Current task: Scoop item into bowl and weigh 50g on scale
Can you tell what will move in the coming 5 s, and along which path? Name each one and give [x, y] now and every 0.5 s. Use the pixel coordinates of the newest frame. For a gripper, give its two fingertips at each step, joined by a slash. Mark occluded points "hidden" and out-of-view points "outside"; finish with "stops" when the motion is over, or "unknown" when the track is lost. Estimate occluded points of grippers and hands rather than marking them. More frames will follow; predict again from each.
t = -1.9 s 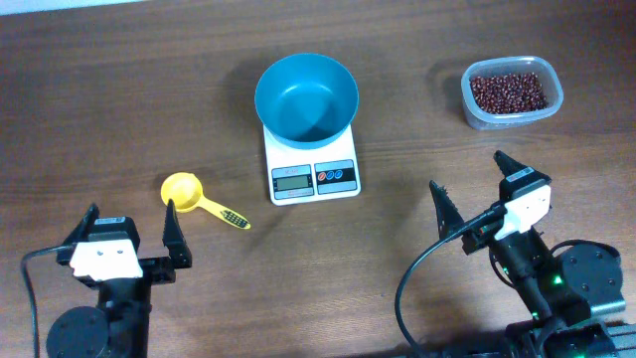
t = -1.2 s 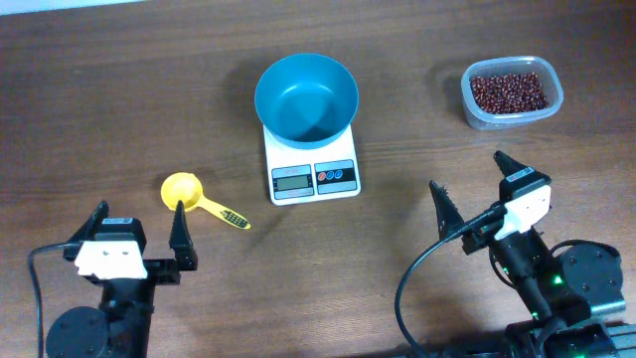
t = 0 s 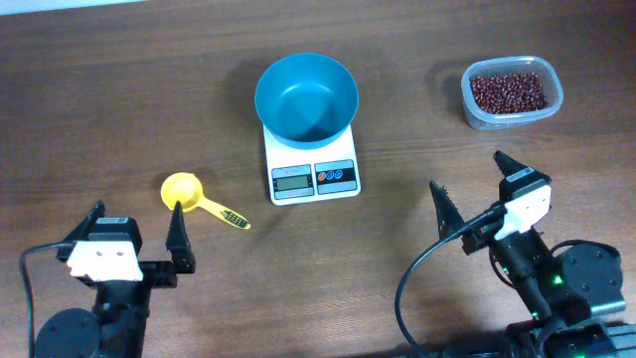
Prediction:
robot's left gripper: [104, 204]/[178, 204] [94, 204]/[172, 204] [92, 207]/[170, 206] [95, 210]/[172, 210] [95, 210]/[172, 210] [100, 216]/[176, 215] [97, 219]/[174, 219] [100, 216]/[177, 217] [99, 216]/[176, 217] [100, 214]/[177, 216] [116, 162]/[188, 163]

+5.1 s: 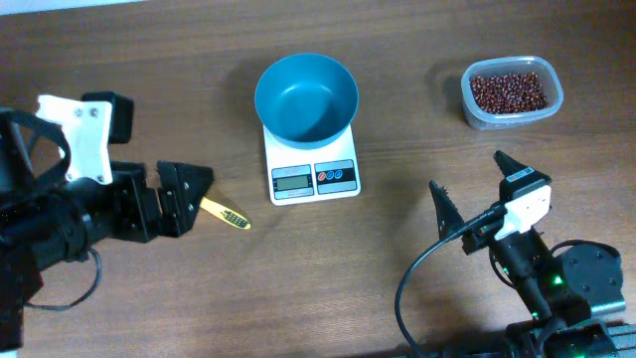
robot's left gripper: [148, 170]/[211, 174] [180, 182]/[233, 189] [135, 205]/[193, 176] [133, 206]/[191, 176] [131, 213]/[185, 174] [126, 238]/[173, 190] [124, 253]/[159, 206] [128, 262]/[163, 215] [129, 266]/[165, 216] [128, 272]/[166, 221] [132, 254]/[166, 206]

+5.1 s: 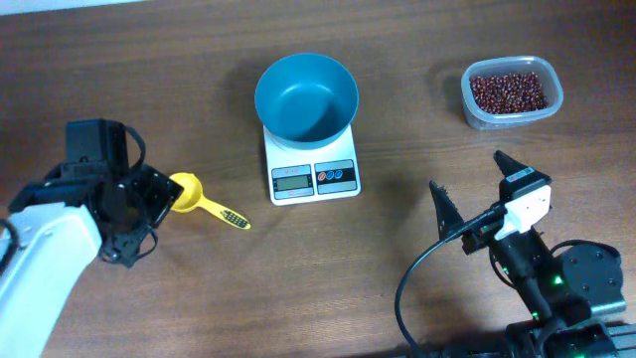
yellow plastic scoop: [199, 200] [199, 205] [200, 219] [192, 228] [197, 229] [200, 231] [197, 237] [199, 244] [198, 254] [197, 260] [198, 260]
robot's left gripper: [138, 241]/[170, 195] [177, 213]/[177, 213] [169, 221]/[169, 221] [166, 230]/[166, 230] [166, 233]/[166, 233] [186, 245]/[186, 245] [176, 247]/[176, 247] [179, 255]/[179, 255] [180, 271]/[180, 271] [180, 285]/[180, 285] [180, 285]/[180, 285]
robot's right gripper: [434, 182]/[494, 154] [434, 182]/[494, 154] [434, 182]/[494, 154] [434, 182]/[494, 154] [434, 182]/[494, 154] [434, 182]/[494, 154] [434, 182]/[494, 154] [434, 182]/[494, 154] [434, 182]/[494, 154] [421, 190]/[471, 164] [393, 259]/[394, 244]

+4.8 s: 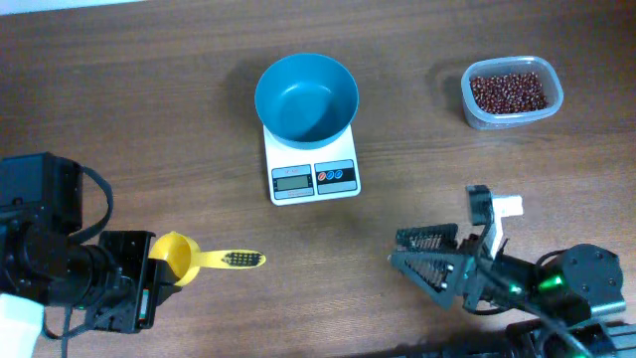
yellow plastic scoop: [197, 260] [201, 262] [201, 261] [225, 231] [272, 203] [287, 197] [297, 194] [299, 196] [314, 210] [383, 270] [415, 288]
robot's left gripper: [180, 285]/[180, 285] [184, 287]/[184, 287] [184, 286]/[184, 286] [182, 256]/[182, 256] [267, 222]/[267, 222] [279, 217]/[279, 217] [279, 218]/[279, 218] [273, 212]/[273, 212] [255, 244]/[281, 191] [240, 255]/[280, 201] [226, 254]/[270, 204]
robot's right gripper: [395, 255]/[397, 235] [403, 275]/[393, 268] [398, 238]/[421, 259] [413, 220]/[438, 215] [360, 202]/[379, 201] [294, 186]/[310, 188] [297, 201]/[302, 202] [302, 202]/[303, 202] [320, 215]/[320, 216] [408, 285]/[408, 285] [434, 312]/[434, 312]

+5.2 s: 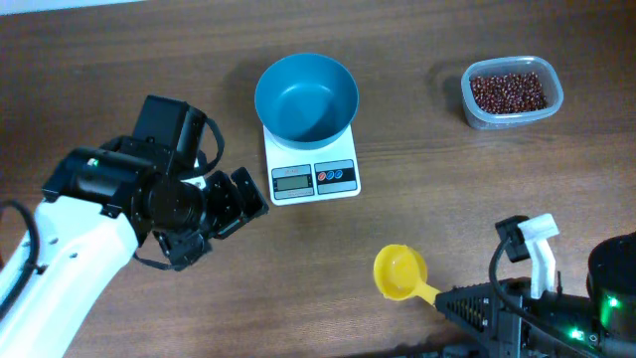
yellow plastic scoop: [417, 283] [420, 257] [439, 229] [455, 210] [460, 207] [460, 205] [470, 193] [521, 158] [536, 120] [526, 87] [537, 69]
robot's left gripper: [211, 246]/[264, 209] [207, 195]/[257, 176] [310, 184]/[310, 184] [321, 168]/[321, 168] [325, 169]/[325, 169] [325, 170]/[325, 170] [300, 185]/[300, 185] [191, 134]/[191, 134] [319, 192]/[319, 192] [330, 184]/[330, 184] [328, 174]/[328, 174]
robot's right gripper: [439, 301]/[439, 301] [440, 275]/[440, 275] [452, 250]/[452, 250] [470, 230]/[471, 230] [472, 229]/[472, 229] [472, 229]/[472, 229] [472, 221]/[472, 221] [542, 171]/[542, 171] [526, 142]/[526, 143] [520, 117]/[520, 118] [529, 96]/[529, 96]

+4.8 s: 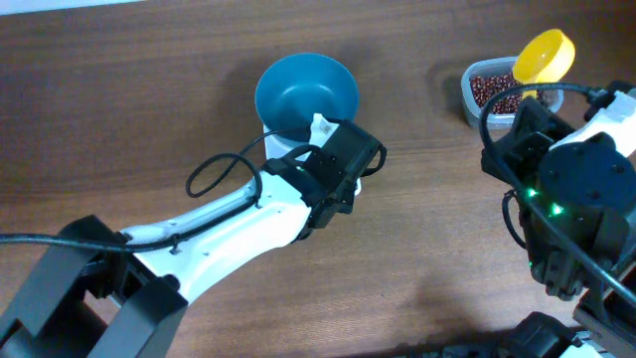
yellow plastic scoop: [537, 74] [538, 63] [537, 63] [537, 63] [537, 63] [537, 62] [534, 62] [517, 64] [487, 73] [456, 82] [428, 91]
robot's left gripper: [325, 178]/[325, 178] [329, 171]/[329, 171] [324, 174]/[324, 174] [324, 174]/[324, 174] [323, 170]/[323, 170] [324, 172]/[324, 172] [319, 181]/[319, 181] [153, 156]/[221, 143] [201, 181]/[269, 208] [205, 181]/[272, 209] [220, 178]/[283, 205]
robot's right gripper: [528, 102]/[528, 102] [528, 94]/[528, 94] [527, 94]/[528, 94] [527, 94]/[528, 94] [527, 94]/[528, 94] [527, 94]/[528, 94] [528, 92]/[528, 92] [494, 87]/[495, 87] [490, 66]/[490, 66] [453, 98]/[453, 98] [448, 83]/[448, 83]

